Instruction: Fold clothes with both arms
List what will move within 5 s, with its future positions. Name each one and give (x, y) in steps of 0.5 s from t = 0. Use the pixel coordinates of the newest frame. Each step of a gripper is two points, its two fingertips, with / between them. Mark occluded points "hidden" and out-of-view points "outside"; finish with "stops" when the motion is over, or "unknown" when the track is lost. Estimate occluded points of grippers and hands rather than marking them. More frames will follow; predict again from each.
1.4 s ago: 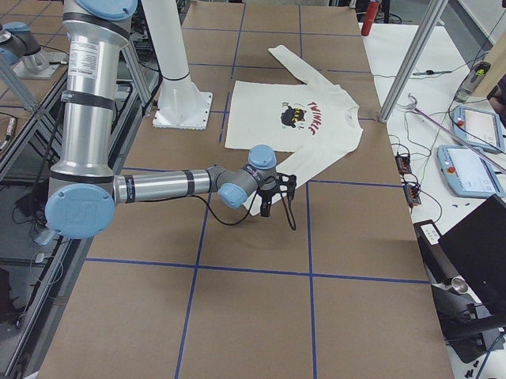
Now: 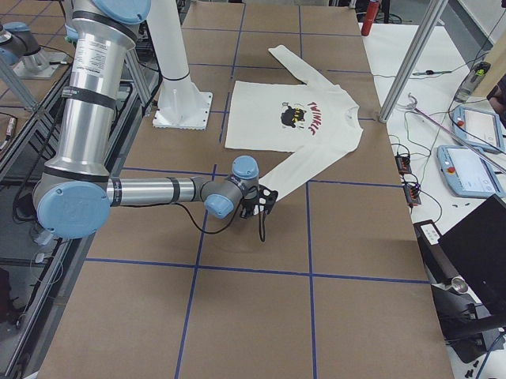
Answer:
robot's left gripper: outside outside outside outside outside (308, 3)/(303, 7) (298, 27)/(296, 33) (285, 34)/(283, 40) (280, 42)/(278, 46) (280, 47)/(279, 48) (282, 49)/(282, 49)
robot's right gripper: (252, 213)/(252, 214) (261, 190)/(261, 190) (302, 127)/(302, 127) (322, 83)/(322, 83) (308, 71)/(307, 71) (298, 67)/(297, 74) (311, 59)/(306, 75) (332, 77)/(326, 94) (333, 86)/(328, 102) (331, 90)/(326, 107) (326, 106)/(322, 124)

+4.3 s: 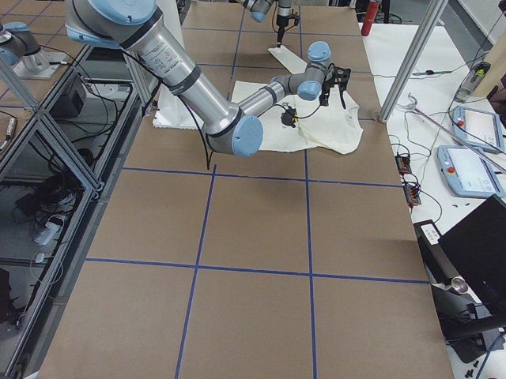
robot's left gripper: (280, 44)/(278, 48) (279, 48)/(279, 48) (289, 50)/(289, 51) (291, 76)/(291, 76) (288, 120)/(288, 120) (280, 118)/(282, 119) (277, 89)/(278, 91) (275, 81)/(275, 83) (274, 80)/(275, 83) (274, 80)/(274, 83) (264, 73)/(265, 76)
robot's right gripper: (332, 88)/(327, 105) (330, 95)/(325, 112) (319, 126)/(316, 145) (301, 154)/(298, 177) (296, 156)/(293, 179) (290, 151)/(287, 173) (260, 139)/(255, 157) (236, 134)/(230, 149) (233, 140)/(228, 151) (230, 147)/(230, 147) (229, 141)/(229, 142)

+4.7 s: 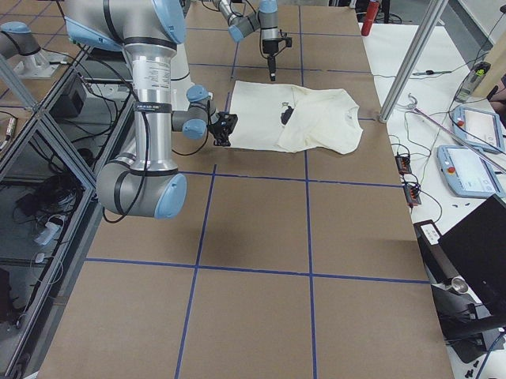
cream long-sleeve printed shirt: (293, 118) (293, 117) (293, 117) (293, 117) (287, 115) (276, 112) (283, 112) (293, 113) (298, 115) stops
robot's left gripper: (272, 79)/(273, 81) (256, 74)/(258, 78) (239, 80)/(241, 85) (237, 81)/(239, 85) (237, 80)/(238, 81) (225, 60)/(225, 60) (246, 55)/(246, 55) (293, 66)/(294, 67) (309, 76)/(309, 76) (316, 71)/(319, 75) (320, 64)/(324, 68)
robot's right gripper: (229, 146)/(229, 146) (230, 139)/(230, 139) (230, 137)/(230, 137) (230, 136)/(230, 136) (230, 134)/(230, 134) (216, 124)/(216, 124) (240, 116)/(240, 116) (297, 128)/(297, 128) (316, 142)/(316, 142) (326, 144)/(322, 152) (313, 132)/(305, 148)

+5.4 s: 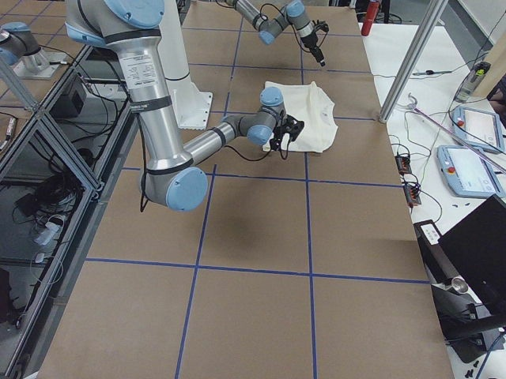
cream long-sleeve printed shirt: (299, 118) (299, 118) (299, 118) (292, 120) (277, 125) (261, 129) (246, 132) (246, 132) (246, 132) (246, 132) (261, 126)
robot's left gripper: (320, 62)/(324, 65) (320, 61)/(324, 65) (320, 61)/(324, 65) (320, 61)/(324, 65) (321, 60)/(325, 63) (312, 60)/(316, 62) (281, 74)/(286, 75) (260, 87)/(265, 89) (256, 91)/(261, 94) (259, 94)/(260, 94) (275, 87)/(275, 87)
robot's right gripper: (289, 135)/(279, 150) (276, 137)/(265, 151) (271, 140)/(262, 151) (266, 145)/(265, 145) (234, 130)/(234, 130) (194, 119)/(193, 120) (206, 118)/(199, 128) (235, 118)/(223, 133) (237, 116)/(225, 132) (239, 113)/(228, 129) (242, 111)/(231, 127)

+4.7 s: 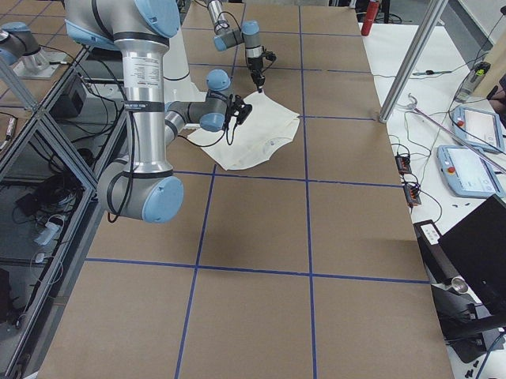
cream long-sleeve printed shirt: (246, 132) (269, 123) (286, 116) (288, 115) (288, 115) (288, 115) (288, 115) (287, 116) (286, 116) stops
robot's left gripper: (261, 92)/(262, 92) (294, 85)/(294, 85) (331, 88)/(331, 88) (326, 79)/(328, 80) (321, 75)/(324, 76) (320, 75)/(323, 76) (320, 76)/(323, 76) (320, 76)/(323, 76) (312, 77)/(315, 77) (276, 79)/(279, 79) (250, 87)/(254, 89)
robot's right gripper: (240, 113)/(228, 128) (243, 111)/(232, 127) (248, 110)/(237, 126) (251, 113)/(240, 127) (246, 115)/(234, 126) (246, 119)/(238, 128) (247, 121)/(239, 128) (243, 124)/(243, 124) (243, 122)/(243, 122) (238, 123)/(238, 123) (236, 123)/(236, 123)

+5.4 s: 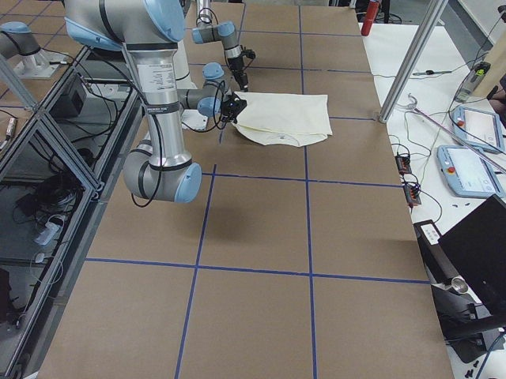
cream long-sleeve printed shirt: (281, 118) (281, 118) (281, 118) (279, 118) (277, 119) (285, 120) (291, 120) (295, 121) (299, 121) stops
robot's left gripper: (243, 90)/(247, 92) (240, 92)/(243, 94) (238, 94)/(238, 94) (233, 83)/(233, 83) (267, 79)/(267, 79) (298, 86)/(298, 86) (312, 92)/(312, 92) (314, 87)/(316, 88) (304, 87)/(305, 88) (294, 96)/(294, 96) (286, 100)/(286, 100)
robot's right gripper: (236, 123)/(236, 123) (236, 123)/(235, 123) (236, 122)/(235, 122) (227, 111)/(226, 111) (257, 105)/(257, 105) (291, 116)/(291, 116) (310, 123)/(310, 123) (316, 126)/(316, 126) stops

